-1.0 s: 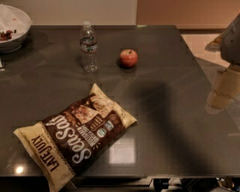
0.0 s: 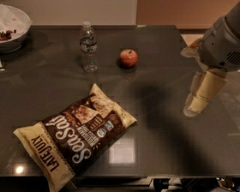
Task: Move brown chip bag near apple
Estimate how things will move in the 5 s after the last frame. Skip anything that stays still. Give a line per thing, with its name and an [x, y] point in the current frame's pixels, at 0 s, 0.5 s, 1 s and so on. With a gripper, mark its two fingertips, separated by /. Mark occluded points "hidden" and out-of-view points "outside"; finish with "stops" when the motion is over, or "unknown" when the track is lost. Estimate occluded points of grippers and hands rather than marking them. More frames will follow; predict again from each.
brown chip bag: [73, 134] [73, 134] [73, 134] [73, 134] [73, 134] [72, 133] [80, 126] [91, 117] [102, 108] [112, 99] [123, 90]
robot gripper: [188, 114]/[181, 53] [161, 129]/[155, 67] [136, 142]/[131, 81] [126, 146]/[123, 88] [117, 147]/[117, 93] [113, 135]/[113, 102] [118, 124]/[119, 103] [128, 114]/[129, 101] [138, 104]/[138, 99] [146, 94]/[146, 89] [154, 85]/[155, 80]

